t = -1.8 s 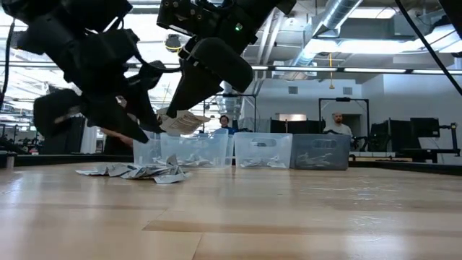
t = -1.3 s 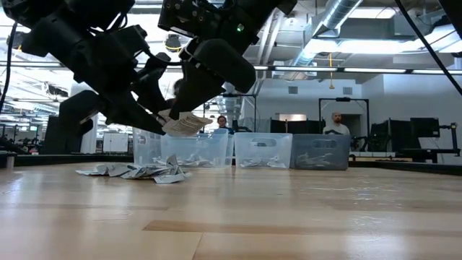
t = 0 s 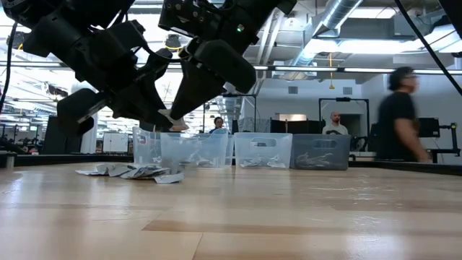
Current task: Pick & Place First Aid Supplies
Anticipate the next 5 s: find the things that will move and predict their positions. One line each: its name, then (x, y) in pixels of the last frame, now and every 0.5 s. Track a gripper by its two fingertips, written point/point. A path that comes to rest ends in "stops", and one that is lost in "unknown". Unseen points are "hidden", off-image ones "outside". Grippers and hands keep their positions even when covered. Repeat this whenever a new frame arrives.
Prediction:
small white first aid packet: (174, 121) (178, 100) (181, 80) (198, 84) (193, 158) stops
white printed packet: (185, 158) (188, 165) (192, 173) stops
robot's left gripper: (172, 124)/(172, 124) (175, 122)/(175, 122) (178, 83)/(178, 84) (195, 82)/(195, 82) (191, 101)/(192, 100) (185, 82)/(186, 78) (171, 69)/(170, 66) (148, 68)/(144, 62) stops
robot's right gripper: (175, 117)/(175, 116) (201, 133)/(198, 128) (225, 144)/(225, 142) (237, 139)/(237, 138) (246, 137)/(247, 135) (251, 117)/(252, 114) (275, 80)/(277, 82) (258, 114)/(259, 115) (206, 140)/(208, 139) (201, 155)/(202, 153) (204, 161)/(204, 159)

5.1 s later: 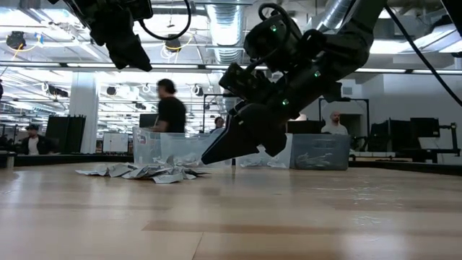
white printed packet: (192, 173) (188, 172) (185, 171) (199, 144) (197, 100) (197, 100) (198, 99) (198, 99) (198, 98) (200, 94) (198, 89)
robot's left gripper: (149, 69)/(147, 64) (150, 69)/(148, 63) (150, 69)/(147, 63) (150, 69)/(148, 62) (171, 82)/(172, 75) (189, 94)/(192, 87) (194, 95)/(197, 89) (195, 88)/(197, 82) (194, 91)/(199, 83) stops
robot's right gripper: (204, 161)/(204, 158) (195, 178)/(195, 175) (198, 194)/(198, 193) (209, 154)/(209, 154) (208, 102)/(208, 102) (210, 97)/(210, 97) (210, 97)/(210, 97) (211, 97)/(211, 97) (211, 96)/(211, 96) (212, 93)/(212, 93) (210, 87)/(210, 87)

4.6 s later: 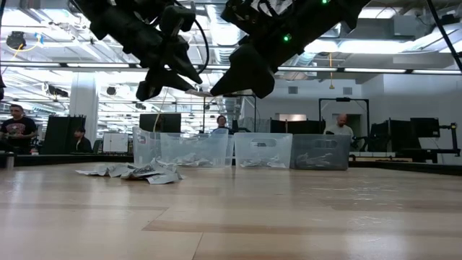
white printed packet: (200, 93) (198, 88) (198, 85) (202, 86) (201, 95) (199, 118) (204, 146) (208, 163) stops
robot's left gripper: (195, 91)/(199, 83) (194, 92)/(199, 84) (195, 90)/(200, 82) (200, 87)/(200, 87) (195, 95)/(195, 95) (188, 101)/(192, 99) (186, 101)/(187, 100) (185, 91)/(184, 91) (169, 71)/(168, 70) (153, 35)/(150, 31) (141, 37)/(137, 33)
robot's right gripper: (213, 93)/(213, 93) (210, 87)/(210, 87) (209, 85)/(209, 85) (209, 90)/(209, 90) (212, 98)/(215, 94) (217, 106)/(221, 101) (216, 102)/(219, 97) (229, 99)/(231, 95) (232, 69)/(234, 72) (191, 102)/(192, 104) (151, 166)/(153, 164)

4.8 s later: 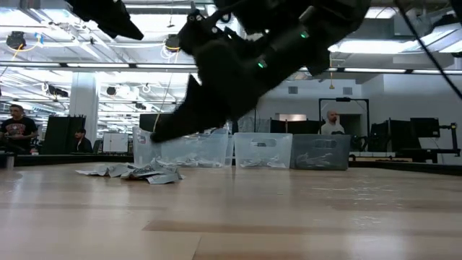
flat white sachet: (163, 178) (162, 178) (162, 178) (166, 178) (181, 155) (199, 100) (217, 46) (225, 26) (226, 27) (226, 31) (224, 45)
creased white packet: (165, 168) (165, 168) (165, 168) (167, 167) (173, 166) (175, 168) (177, 170) stops
robot's left gripper: (142, 37)/(139, 33) (139, 39)/(135, 35) (139, 39)/(135, 35) (139, 39)/(135, 35) (139, 40)/(135, 36) (140, 42)/(137, 37) (194, 13)/(197, 4) (227, 32)/(229, 22) (231, 26)/(232, 19) (231, 27)/(231, 27) (226, 39)/(226, 38)
robot's right gripper: (154, 137)/(157, 137) (163, 184)/(165, 179) (173, 181)/(174, 175) (178, 187)/(178, 186) (196, 127)/(196, 127) outside (235, 28)/(235, 28) (234, 28)/(234, 28) (234, 30)/(234, 30) (233, 30)/(233, 30) (237, 41)/(237, 39)

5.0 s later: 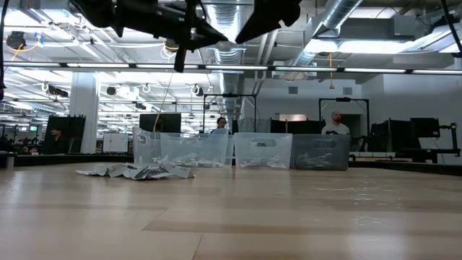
flat white sachet: (224, 45) (194, 84) (192, 152) (189, 157) (189, 157) (189, 157) hidden hidden hidden (189, 157) (189, 157)
creased white packet: (178, 170) (178, 170) (178, 170) (178, 170) (178, 170) (177, 170) (175, 170) (173, 170) (170, 170) (181, 152) (195, 97)
robot's left gripper: (226, 39)/(226, 38) (198, 74)/(199, 74) (197, 90)/(199, 90) (191, 78)/(193, 78) (185, 63)/(184, 61) (173, 56)/(172, 53) (172, 55)/(170, 52) (172, 55)/(170, 52) (172, 55)/(170, 52) (172, 55)/(171, 52) (175, 53)/(174, 50)
robot's right gripper: (237, 41)/(237, 39) (253, 66)/(256, 65) (255, 67)/(258, 67) (253, 65)/(256, 65) (227, 81)/(231, 82) (193, 105)/(196, 107) (191, 165)/(192, 163) (176, 169)/(179, 166) (174, 165)/(175, 164) (188, 165)/(188, 165) (203, 89)/(203, 89)

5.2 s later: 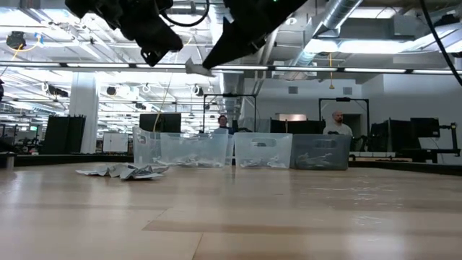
creased white packet: (199, 69) (200, 62) (204, 62) (205, 62) (204, 65) (204, 68) (194, 93) (179, 130) (167, 160) stops
robot's left gripper: (180, 47)/(179, 44) (188, 63)/(191, 55) (205, 67)/(209, 56) (205, 71)/(210, 60) (207, 66)/(210, 55) (209, 67)/(210, 66) (199, 83)/(200, 83) (192, 89)/(195, 87) (144, 81)/(142, 78) (108, 125)/(105, 122) (101, 153)/(101, 153)
robot's right gripper: (205, 67)/(205, 67) (208, 60)/(208, 60) (210, 60)/(210, 60) (211, 59)/(211, 59) (213, 59)/(213, 59) (212, 60)/(213, 59) (222, 72)/(226, 72) (228, 78)/(233, 78) (238, 87)/(243, 86) (241, 92)/(244, 90) (245, 97)/(246, 94)

